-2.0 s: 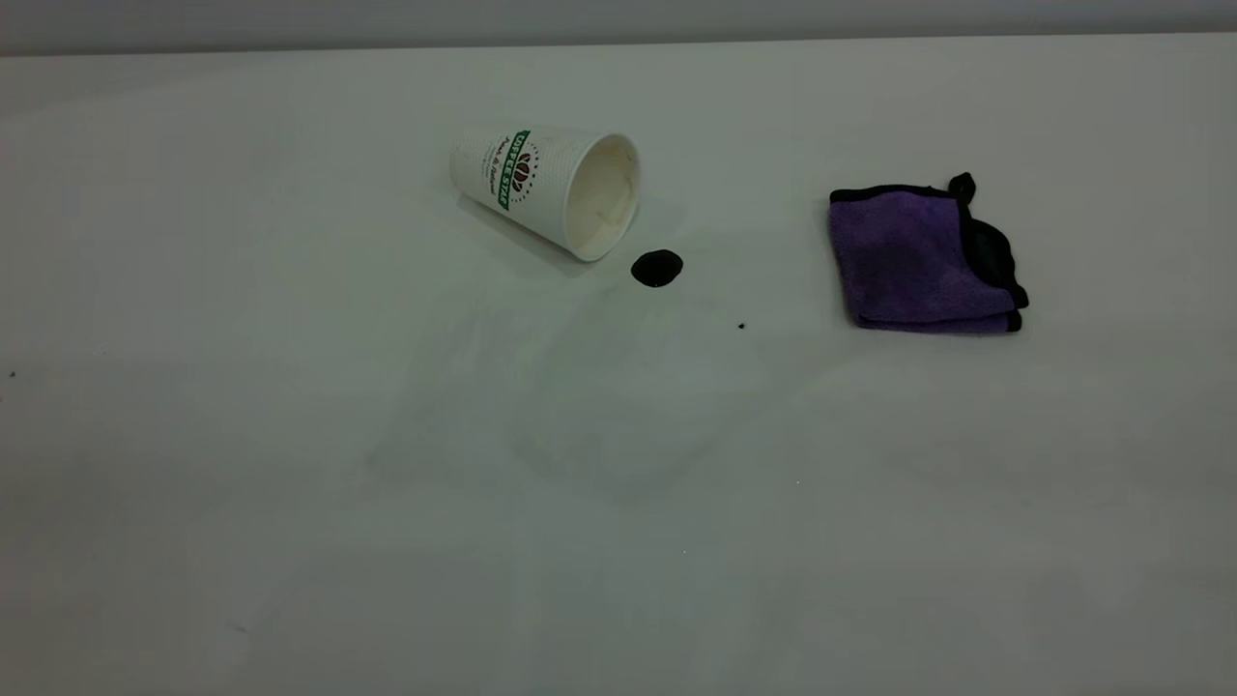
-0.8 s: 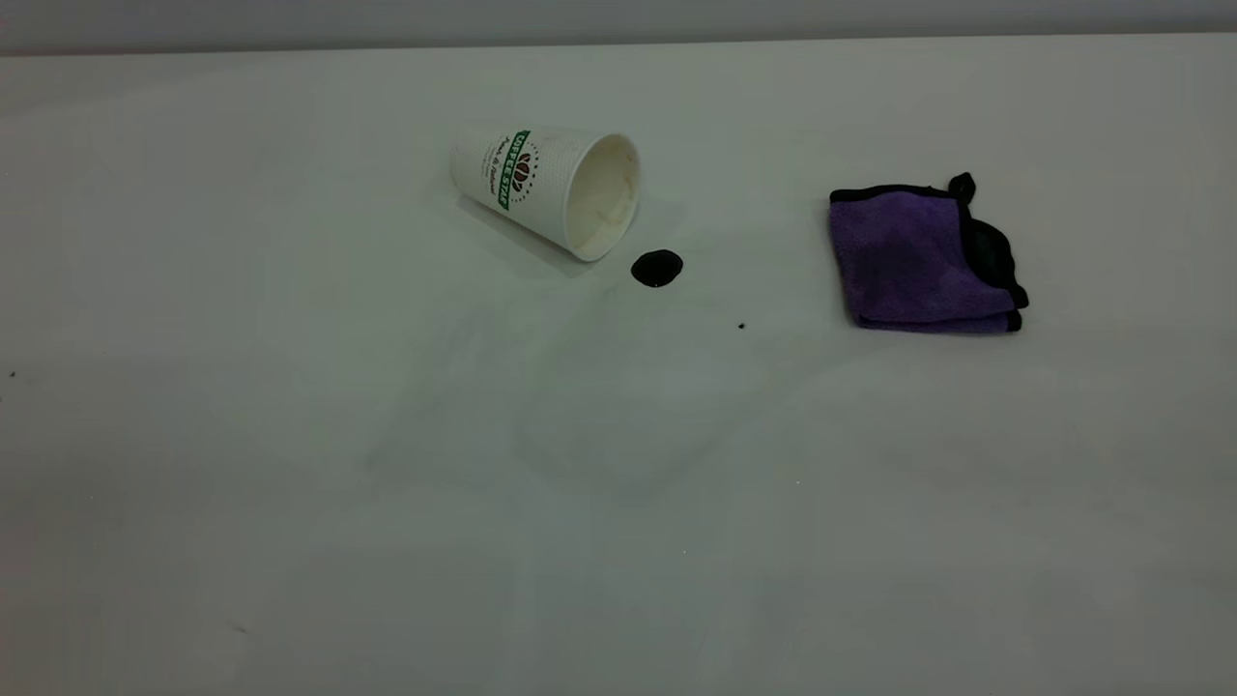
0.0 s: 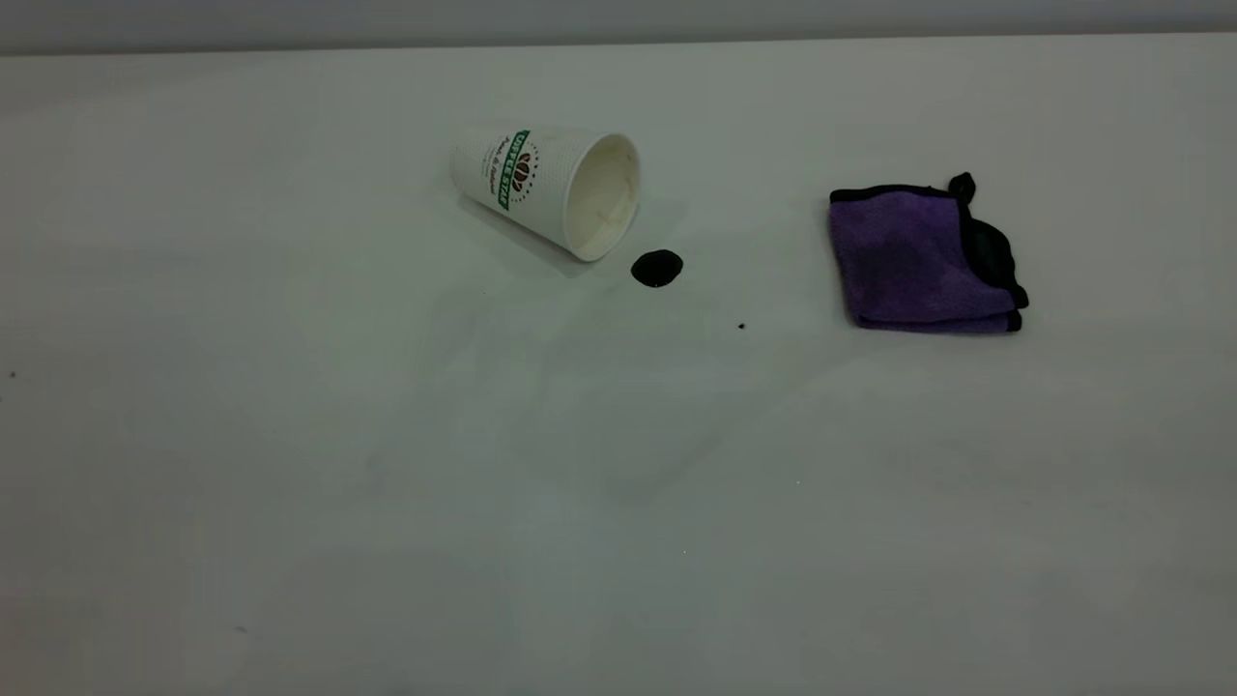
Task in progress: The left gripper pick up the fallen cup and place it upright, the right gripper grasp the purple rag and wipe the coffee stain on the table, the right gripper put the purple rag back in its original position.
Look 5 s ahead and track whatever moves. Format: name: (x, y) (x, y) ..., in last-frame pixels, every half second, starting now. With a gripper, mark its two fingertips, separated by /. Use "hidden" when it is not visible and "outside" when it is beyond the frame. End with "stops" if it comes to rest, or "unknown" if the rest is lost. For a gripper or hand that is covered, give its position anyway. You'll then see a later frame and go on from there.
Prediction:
white paper cup: (549, 191) (549, 191) (549, 191) (549, 191) (549, 191) (549, 191) (541, 190) (516, 156) (487, 137) (463, 177) (467, 187)
robot's left gripper: outside outside (242, 43)/(329, 71) (486, 69)/(567, 110) (532, 81)/(603, 131) (526, 113)/(593, 162) (508, 131)/(569, 181) (491, 127)/(495, 130) (393, 77)/(393, 77) (400, 136)/(400, 136) (413, 157)/(415, 158)

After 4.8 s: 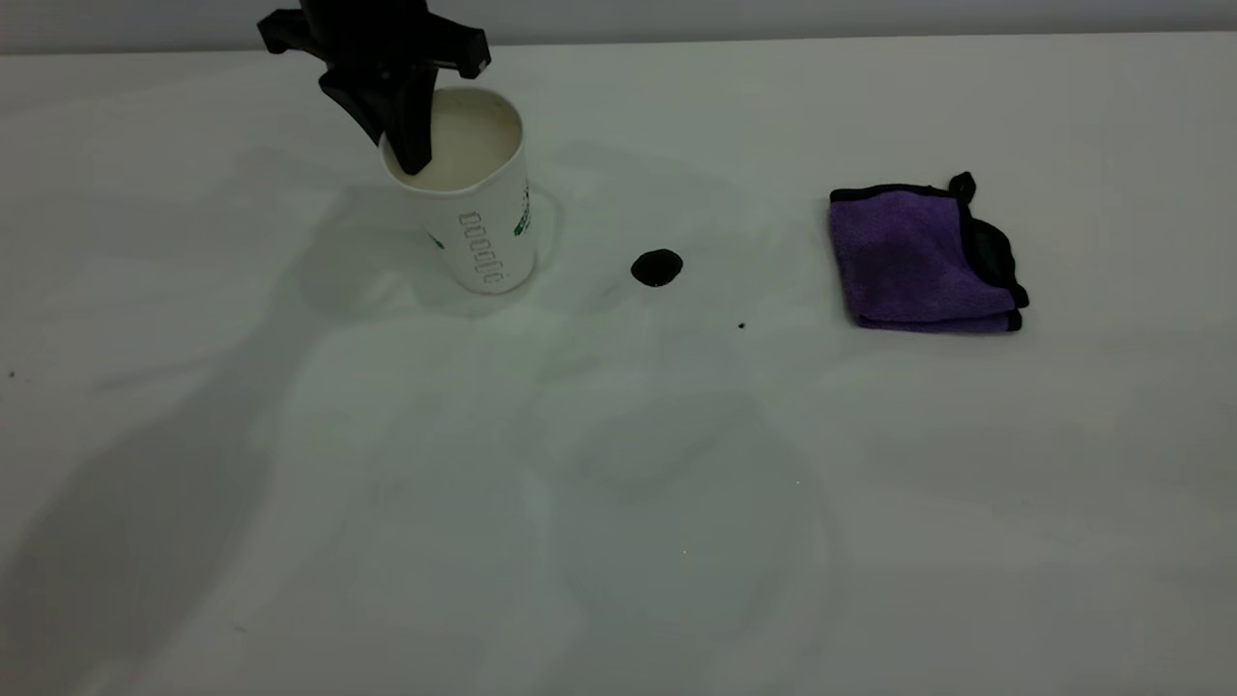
robot's left gripper: (413, 159)/(414, 159) (410, 156)/(426, 159) (399, 111)/(444, 119) outside outside outside outside outside outside outside outside

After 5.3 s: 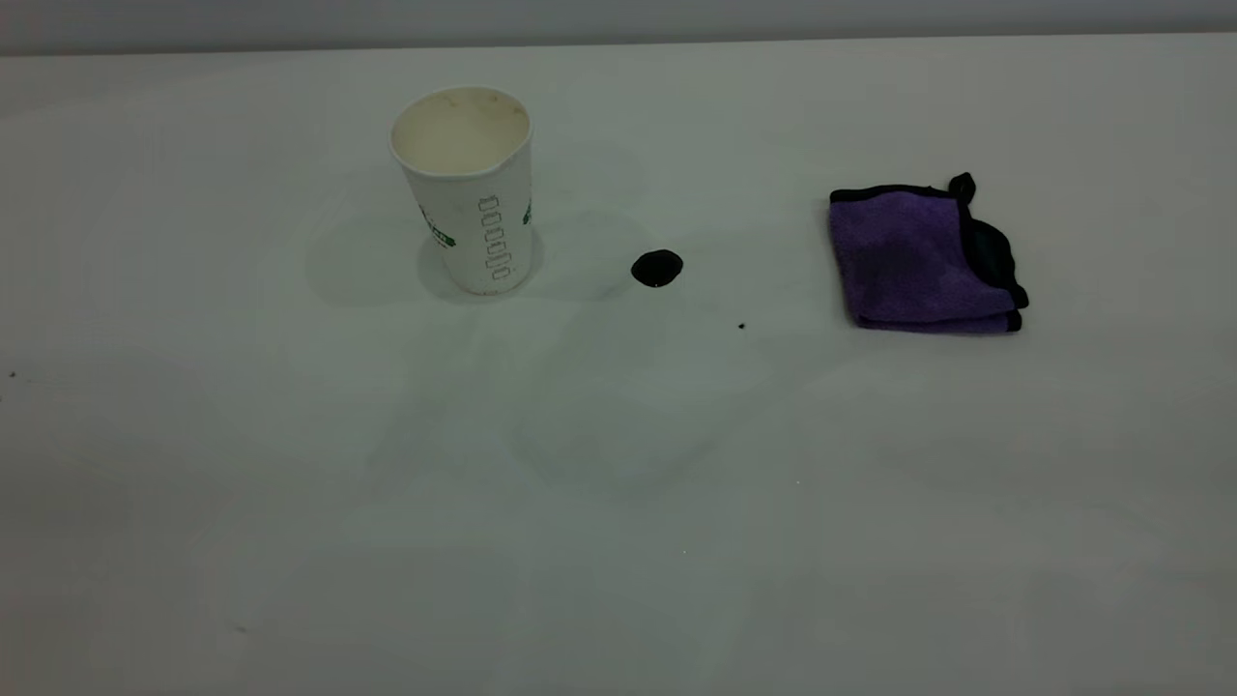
purple rag with black trim: (924, 259) (924, 259) (924, 259) (924, 259) (924, 259) (924, 259) (924, 260) (924, 261) (874, 264) (773, 254) (700, 247)
robot's right gripper: outside outside outside (1114, 54)/(1198, 34) (916, 214)/(981, 192) (895, 256)/(951, 228) (924, 274)/(979, 251) (901, 270)/(956, 259) (908, 272)/(917, 270) (770, 264)/(778, 262) (713, 232)/(720, 230)

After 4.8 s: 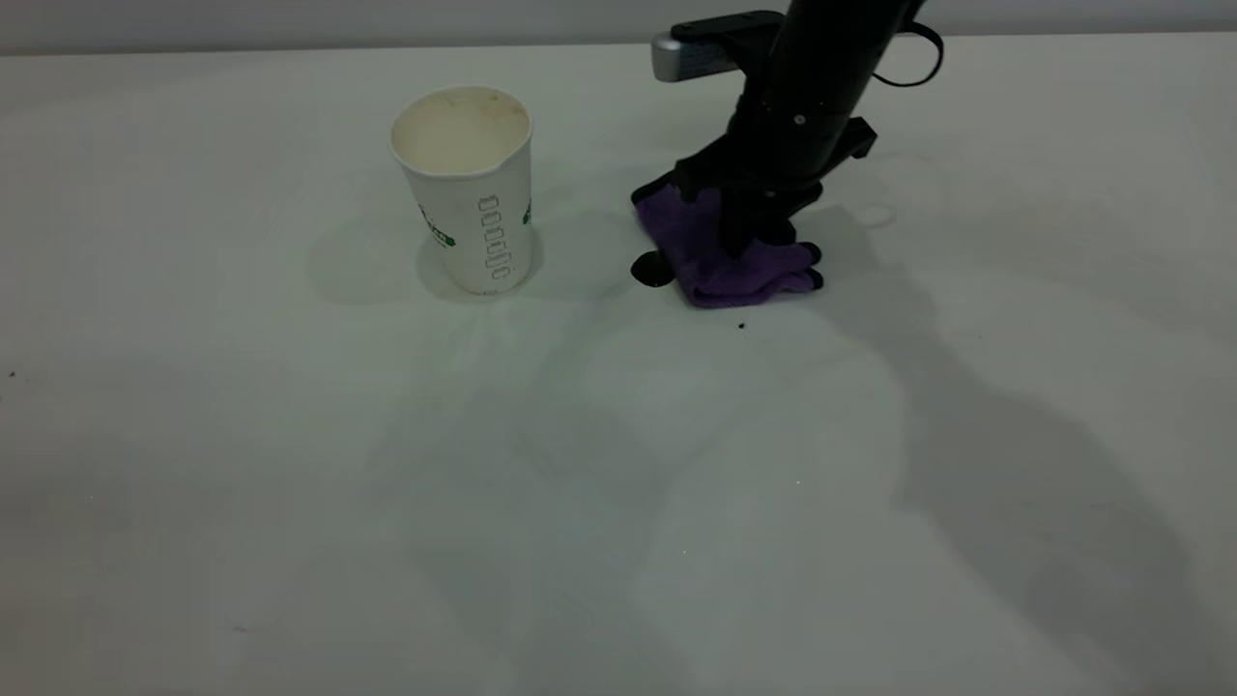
purple rag with black trim: (723, 242) (674, 253) (663, 319) (658, 370) (646, 344) (779, 268) (915, 254) (984, 253) stops
robot's right gripper: (735, 239)/(742, 237) (687, 247)/(694, 245) (672, 316)/(679, 314) (653, 369)/(660, 367) (660, 338)/(668, 335) (794, 265)/(802, 261) (986, 245)/(996, 243) (978, 253)/(1008, 253) (978, 3)/(1038, 6) outside outside

